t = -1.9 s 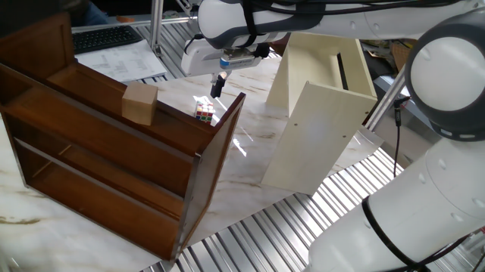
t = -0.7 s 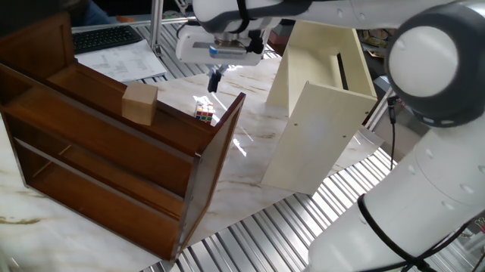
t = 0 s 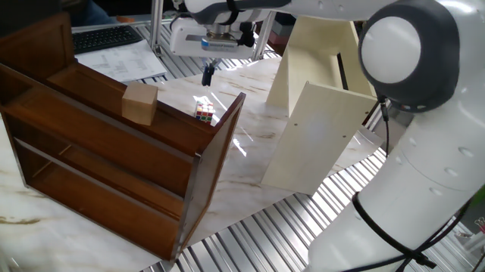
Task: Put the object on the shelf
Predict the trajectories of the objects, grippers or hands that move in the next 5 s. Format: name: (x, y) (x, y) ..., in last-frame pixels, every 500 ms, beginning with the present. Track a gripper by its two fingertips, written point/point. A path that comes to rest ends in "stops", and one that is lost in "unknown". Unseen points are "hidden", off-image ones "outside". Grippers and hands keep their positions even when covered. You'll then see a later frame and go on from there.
gripper: (206, 84)/(206, 84) (204, 81)/(204, 81) (202, 78)/(202, 78) (203, 78)/(203, 78) (203, 78)/(203, 78) (203, 78)/(203, 78) (203, 78)/(203, 78) (205, 80)/(205, 80) (207, 86)/(207, 86) (206, 88)/(206, 88) (203, 94)/(203, 94)

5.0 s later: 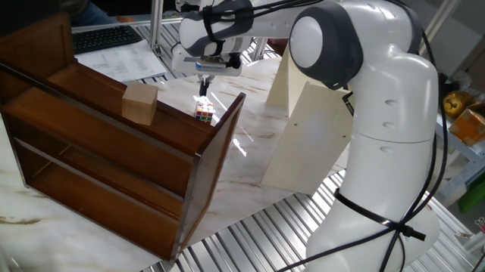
gripper: (203, 95)/(203, 95) (202, 96)/(202, 96) (202, 99)/(202, 99) (202, 99)/(202, 99) (202, 99)/(202, 99) (202, 99)/(202, 99) (213, 104)/(188, 102) (215, 108)/(190, 106) (214, 111)/(190, 110) stops

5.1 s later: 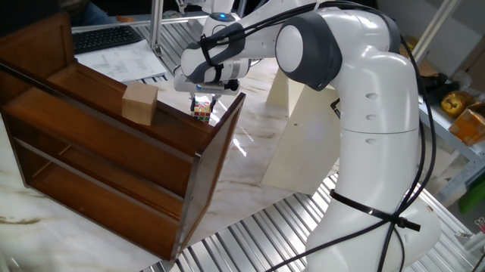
Rubik's cube: (202, 112) (202, 112) (205, 104) (208, 93) (210, 84) (213, 79) (213, 79) (212, 79) (212, 79) (221, 70) (232, 59)
gripper: (213, 111)/(189, 110) (211, 111)/(192, 110) (211, 105)/(196, 104) (215, 93)/(199, 92) (217, 83)/(201, 81) (220, 77)/(204, 76) (221, 77)/(204, 75) (221, 77)/(204, 74) (221, 77)/(204, 74) (223, 75)/(206, 72) (234, 61)/(217, 59)

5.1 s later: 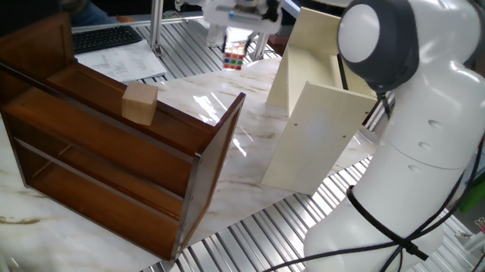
Rubik's cube: (234, 57) (256, 48) (258, 48) (258, 48) (258, 47) (259, 46) (269, 45) (279, 48) (290, 52) (299, 57) (303, 61)
gripper: (240, 56)/(224, 54) (263, 46)/(246, 44) (267, 45)/(250, 43) (267, 46)/(250, 44) (267, 46)/(250, 43) (268, 45)/(251, 42) (278, 41)/(261, 38) (297, 44)/(279, 42) (301, 48)/(284, 46) (308, 55)/(291, 52) (312, 60)/(296, 58)

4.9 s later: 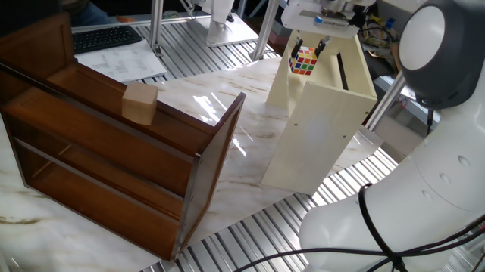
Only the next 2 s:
gripper: (312, 60)/(296, 57) (312, 60)/(295, 58) (312, 60)/(295, 58) (317, 61)/(290, 57) (314, 53)/(287, 49)

